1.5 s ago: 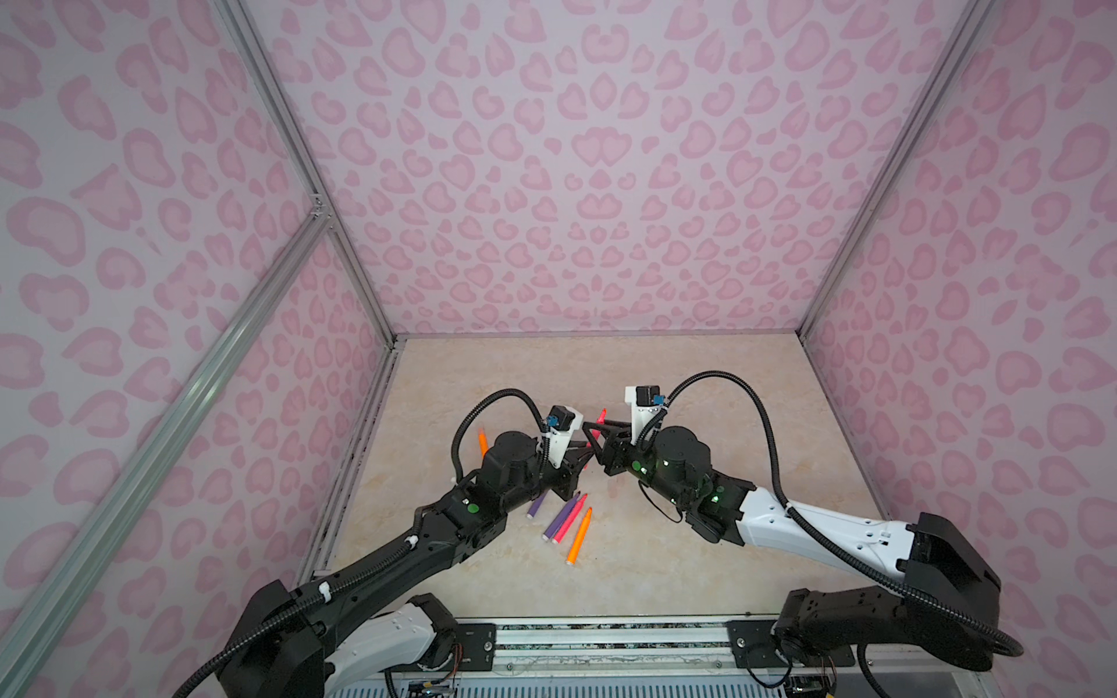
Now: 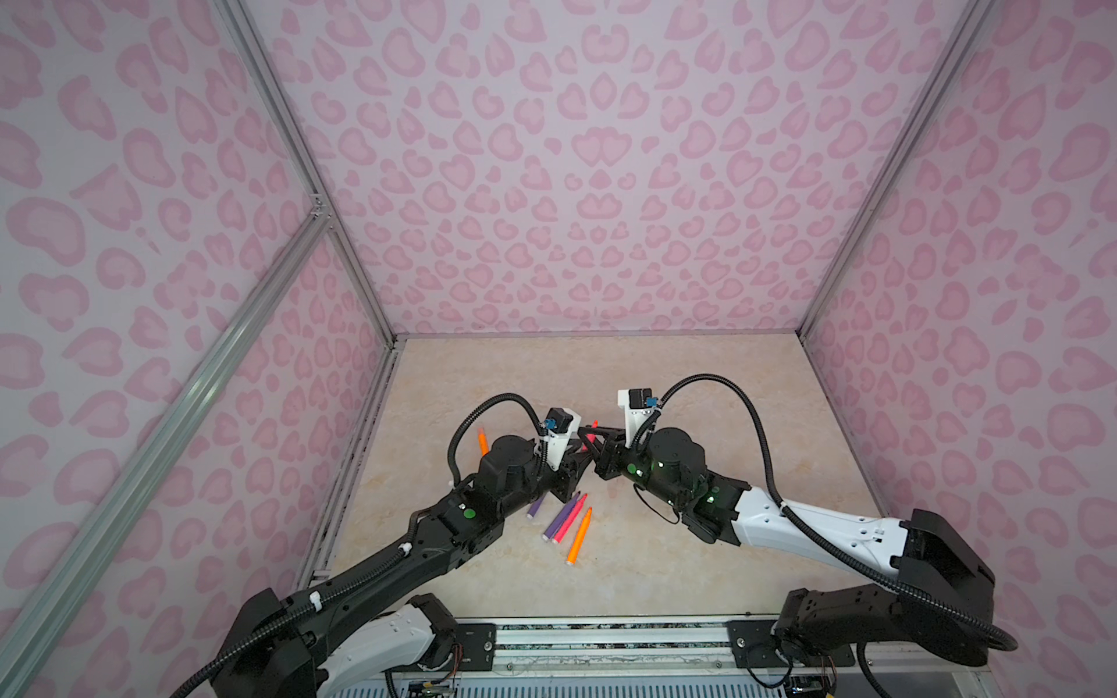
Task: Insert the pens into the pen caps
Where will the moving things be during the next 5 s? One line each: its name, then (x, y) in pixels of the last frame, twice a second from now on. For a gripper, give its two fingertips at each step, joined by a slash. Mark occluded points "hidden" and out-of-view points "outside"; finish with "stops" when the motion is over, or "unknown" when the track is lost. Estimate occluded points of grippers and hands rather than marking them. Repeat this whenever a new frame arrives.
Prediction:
pink pen: (588, 448) (563, 439) (537, 429) (480, 429) (480, 429) (482, 429) (485, 429) (487, 429) (487, 429) (487, 429) (497, 430)
robot's left gripper: (584, 443)/(596, 453) (586, 446)/(593, 451) (552, 427)/(558, 429) (481, 428)/(487, 426) (482, 428)/(488, 427) (484, 428)/(490, 427) stops
robot's right gripper: (580, 431)/(583, 430) (578, 433)/(581, 432) (575, 430)/(597, 427) (570, 450)/(585, 453) (555, 488)/(567, 489) (554, 490)/(566, 490) (555, 483)/(571, 474) (561, 490)/(575, 480) (565, 482)/(573, 477) (570, 480)/(574, 477) (567, 467)/(570, 466)

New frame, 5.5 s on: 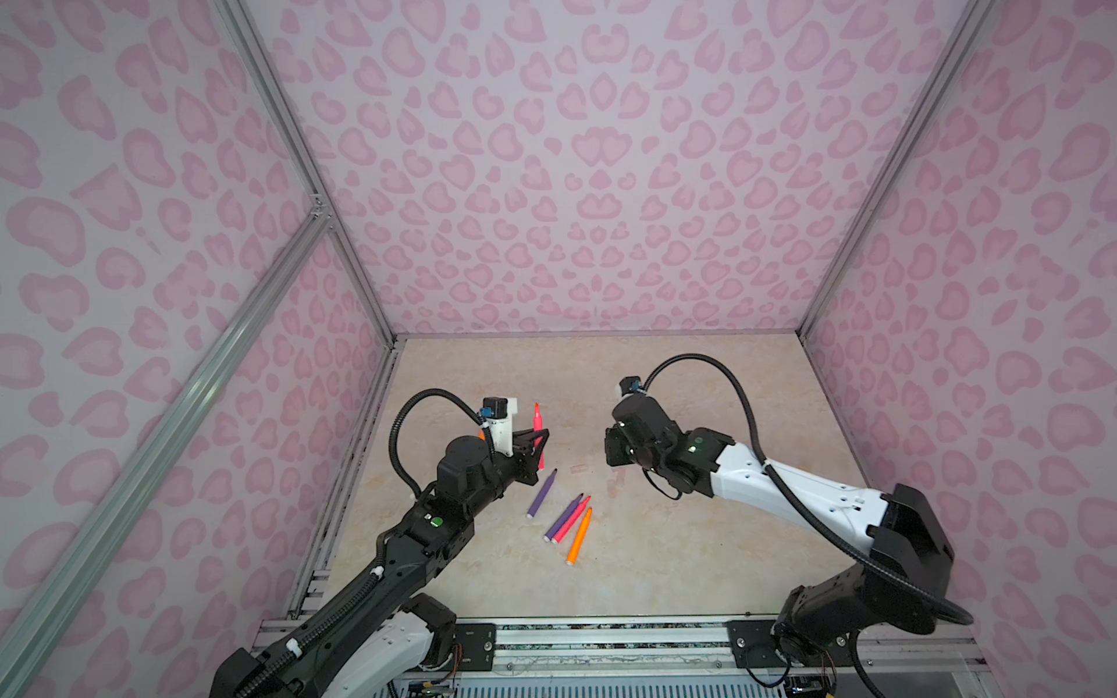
pink pen: (539, 435) (597, 460) (596, 458) (593, 456) (593, 457) (592, 460) (592, 464) (593, 467) (593, 465) (590, 460) (587, 455)
robot's left gripper: (542, 431)/(547, 432) (606, 460)/(610, 465) (603, 457)/(607, 462) (599, 454)/(604, 458) (598, 453)/(602, 457) (597, 452)/(602, 456) (600, 458)/(604, 463) (602, 460)/(605, 465) (601, 458)/(605, 463) (599, 459)/(603, 464) (595, 449)/(600, 453)
robot's right gripper: (609, 434)/(612, 434) (627, 390)/(629, 390) (603, 395)/(605, 395) (602, 399)/(605, 399) (604, 407)/(606, 407) (597, 412)/(600, 412) (597, 422)/(599, 421) (598, 426)/(601, 424) (597, 425)/(600, 424) (597, 437)/(603, 434) (592, 424)/(617, 416)

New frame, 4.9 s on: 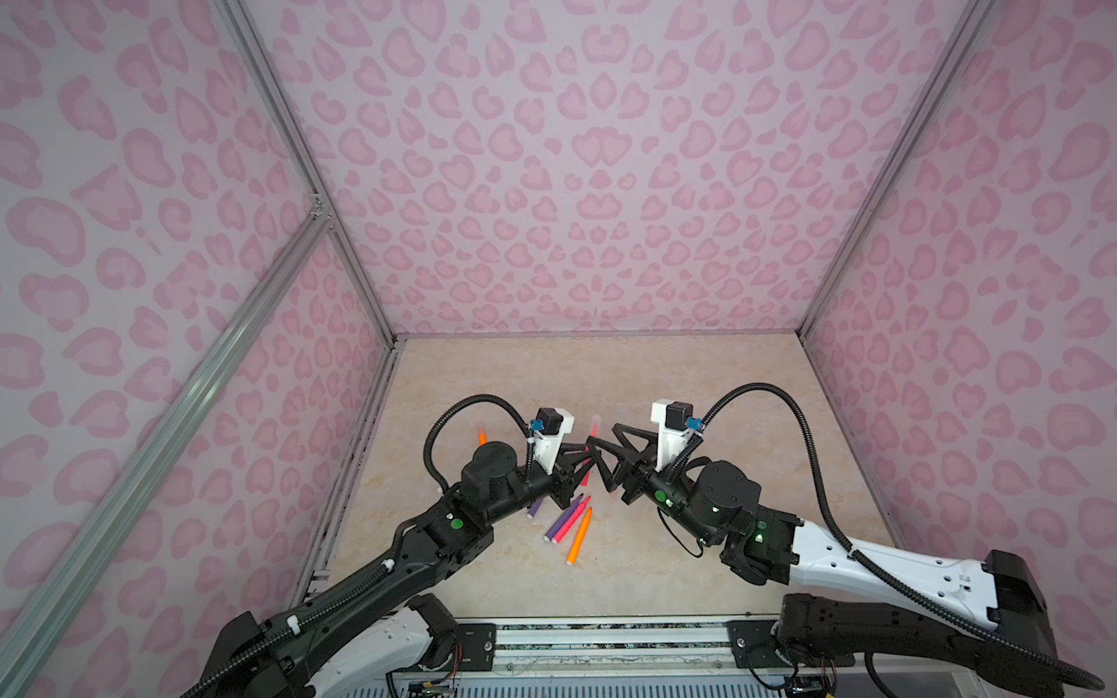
pink pen: (588, 455) (583, 454) (579, 454) (577, 461) (575, 478) (574, 497) (564, 487) (560, 483) (569, 497) (566, 488) (552, 454)
translucent pen cap: (595, 426) (589, 428) (584, 429) hidden hidden (586, 471) hidden hidden hidden hidden (545, 408)
robot's left gripper: (595, 449)/(600, 454) (587, 444)/(592, 448) (586, 445)/(591, 449) (584, 446)/(589, 450) (580, 465)/(585, 469) (580, 482)/(584, 487) (568, 472)/(572, 477) (560, 474)/(565, 479) (575, 479)/(579, 484) (573, 466)/(577, 470) (571, 461)/(576, 465)
robot's right gripper: (590, 437)/(614, 426) (576, 416)/(600, 411) (576, 409)/(595, 406) (580, 413)/(583, 412) (581, 438)/(585, 438) (582, 458)/(585, 457) (567, 449)/(571, 449) (562, 455)/(566, 455) (570, 457)/(572, 456) (571, 447)/(575, 446) (572, 442)/(576, 441)

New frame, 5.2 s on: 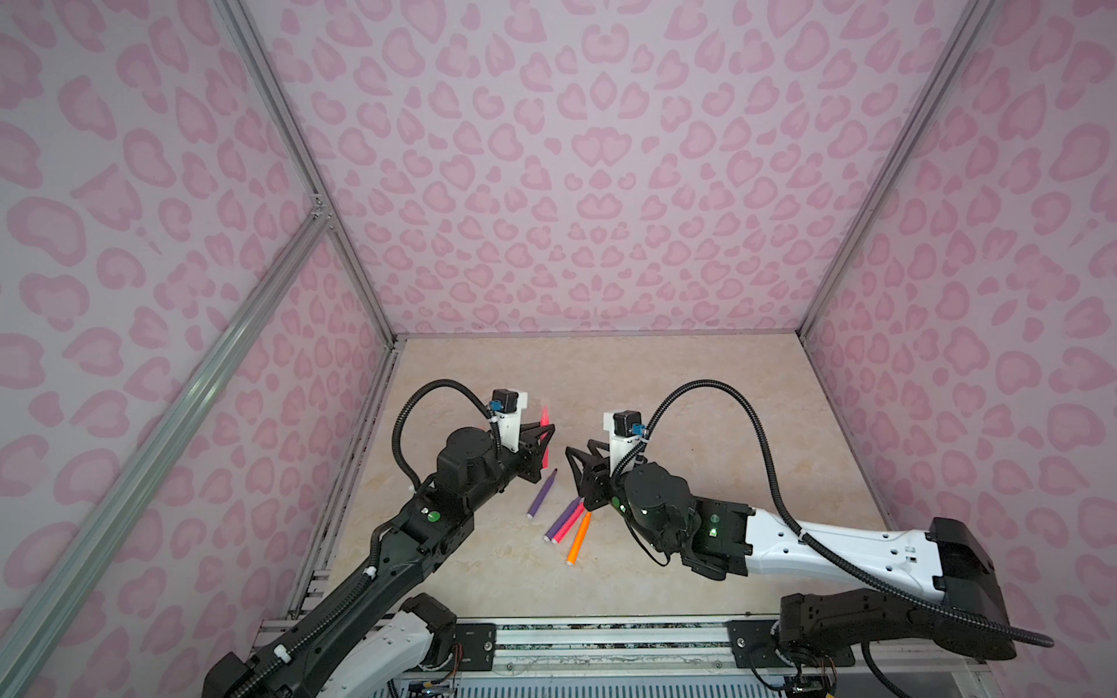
pink pen: (545, 436) (503, 445) (501, 448) (503, 451) (503, 454) (503, 454) hidden hidden hidden hidden hidden
translucent pen cap: (545, 408) hidden hidden hidden hidden hidden hidden (496, 433) stops
robot's left gripper: (547, 425)/(553, 427) (499, 420)/(506, 419) (496, 437)/(502, 436) (499, 444)/(505, 443) (494, 447)/(507, 444) (511, 433)/(532, 431) (530, 474)/(551, 477) (539, 485)/(557, 489) (539, 487)/(553, 491) (547, 486)/(548, 487) (562, 441)/(567, 443)
robot's right gripper: (568, 448)/(589, 442) (638, 417)/(669, 417) (721, 420)/(761, 434) (736, 419)/(778, 437) (742, 422)/(783, 443) (752, 424)/(792, 447) (747, 422)/(786, 443) (748, 422)/(786, 444) (750, 424)/(788, 446) (750, 425)/(788, 447) (715, 407)/(747, 424)

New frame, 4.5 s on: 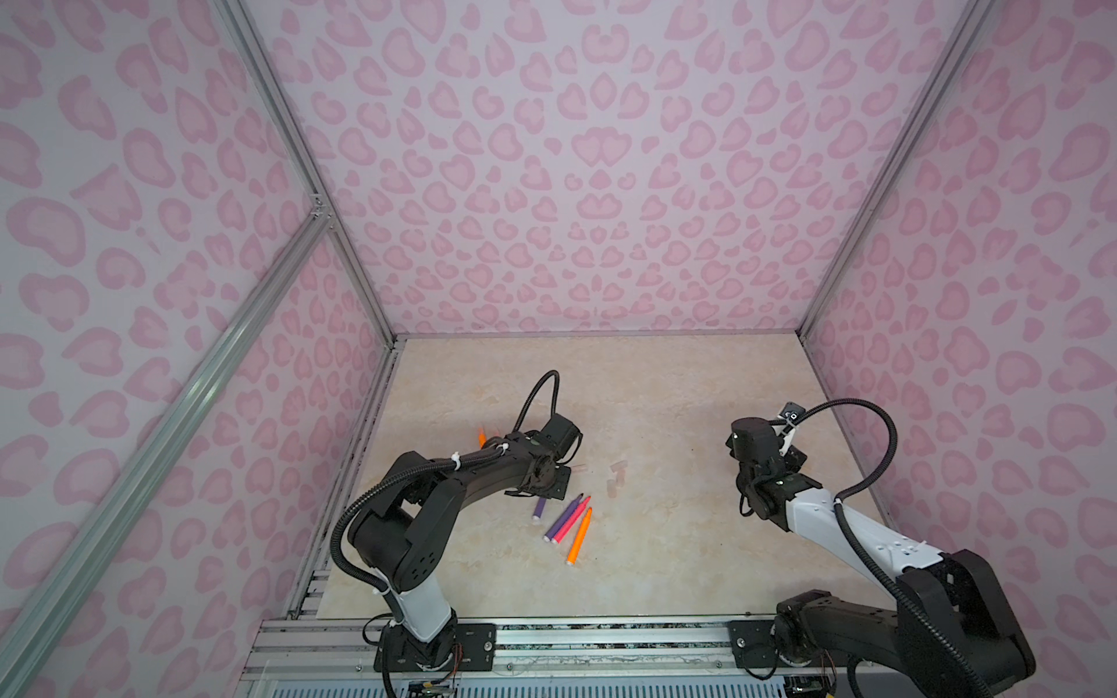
purple pen: (545, 496) (557, 486) (570, 477) (579, 469) (579, 469) (578, 469) (576, 468) (566, 461) (557, 454) (482, 444) (484, 445)
robot's left gripper: (547, 486)/(549, 487) (562, 440)/(567, 442) (576, 458)/(580, 462) (584, 459)/(588, 463) (581, 459)/(585, 463) (580, 460)/(584, 464) (575, 455)/(587, 467) (583, 458)/(591, 466) (561, 444)/(566, 447) (481, 440)/(487, 438) (485, 439)/(491, 437)
robot's right gripper: (750, 425)/(788, 447) (709, 409)/(739, 424) (603, 445)/(626, 440) (573, 454)/(591, 449) (579, 452)/(588, 450) (577, 451)/(579, 450) (579, 451)/(582, 450) (577, 450)/(581, 450) (570, 452)/(594, 448) (596, 455)/(619, 457) (567, 466)/(590, 468)

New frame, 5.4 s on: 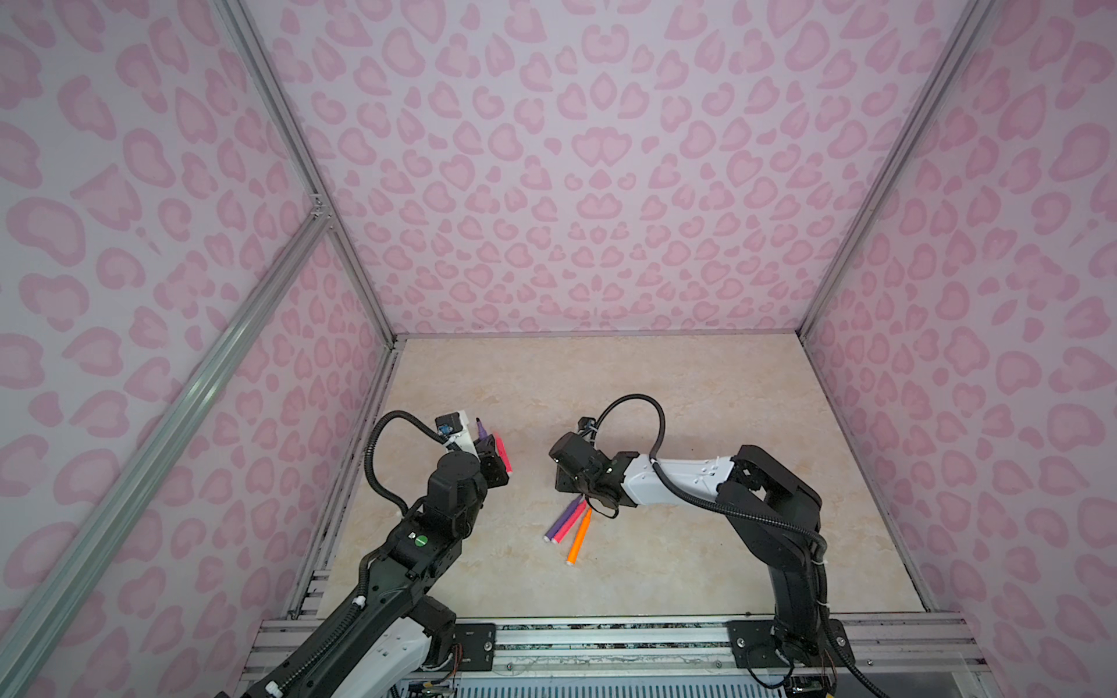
purple pen: (485, 445) (485, 444) (485, 443) (485, 443) (485, 443) (486, 443) (487, 443) (519, 446) (573, 463) (586, 467) (583, 464)
robot's left gripper: (485, 439)/(491, 437) (485, 439)/(491, 437) (486, 438)/(492, 437) (486, 439)/(492, 437) (485, 439)/(492, 437) (485, 439)/(492, 437) (486, 439)/(493, 437) (511, 438)/(516, 437) (590, 459)/(594, 463) stops
robot's right gripper: (559, 470)/(580, 472) (563, 466)/(582, 468) (571, 463)/(583, 464) (568, 463)/(579, 463) (570, 461)/(580, 461) (569, 463)/(577, 462) (571, 462)/(575, 462) (588, 444)/(593, 443) (631, 415)/(635, 416) (608, 410)/(612, 411) (593, 415)/(598, 415)

